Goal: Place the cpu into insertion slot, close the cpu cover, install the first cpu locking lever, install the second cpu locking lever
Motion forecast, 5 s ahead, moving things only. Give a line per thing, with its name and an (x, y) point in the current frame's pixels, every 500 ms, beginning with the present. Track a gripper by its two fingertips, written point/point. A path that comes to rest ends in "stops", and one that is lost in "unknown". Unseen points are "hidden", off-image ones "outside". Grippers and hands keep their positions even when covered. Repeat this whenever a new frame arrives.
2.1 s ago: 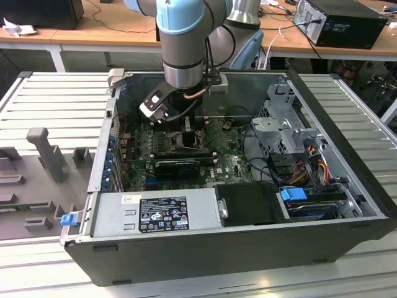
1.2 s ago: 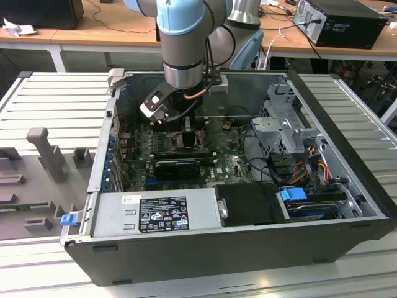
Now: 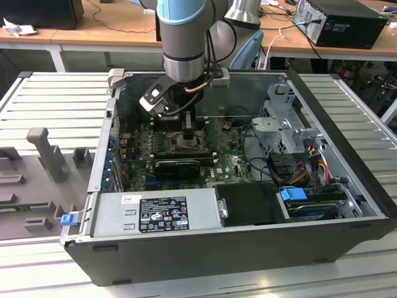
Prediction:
gripper: (189, 139)/(189, 139) (189, 138)/(189, 138) (189, 136)/(189, 136) (189, 133)/(189, 133) (194, 133)/(194, 133) (196, 132)/(196, 131) (201, 129)/(201, 129) (207, 127)/(207, 127) (212, 124)/(212, 124) (218, 124)/(218, 124) (223, 124)/(223, 124)

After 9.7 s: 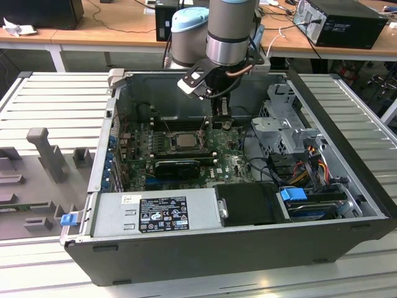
metal CPU socket cover: (205, 130) (203, 129) (202, 129) (201, 129) (200, 129) (191, 137) (187, 140) stops
gripper: (216, 129)/(216, 129) (215, 129)/(215, 129) (213, 129)/(213, 129) (210, 129)/(210, 129) (209, 129)/(209, 129) (205, 130)/(205, 129) (201, 133)/(201, 133) (192, 136)/(192, 136) (189, 136)/(189, 136) (186, 136)/(186, 136) (186, 133)/(186, 133)

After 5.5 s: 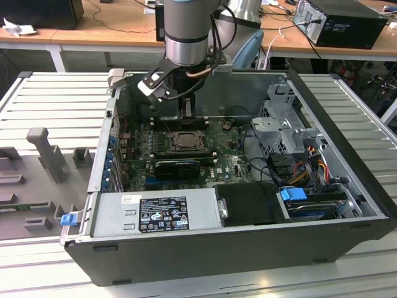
gripper: (186, 131)/(186, 130) (186, 126)/(186, 125) (186, 117)/(186, 117) (187, 112)/(187, 112) stops

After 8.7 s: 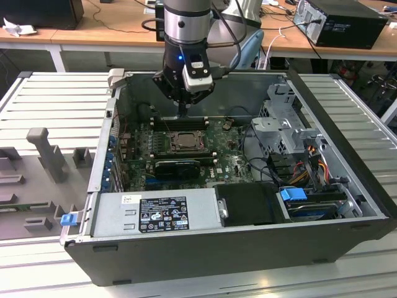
gripper: (183, 116)/(182, 116) (182, 116)/(182, 116) (182, 116)/(182, 116) (182, 116)/(182, 116) (181, 117)/(181, 117) (171, 119)/(170, 119) (159, 122)/(159, 122) (157, 123)/(157, 123) (156, 122)/(156, 122) (155, 119)/(155, 119) (159, 118)/(159, 118)

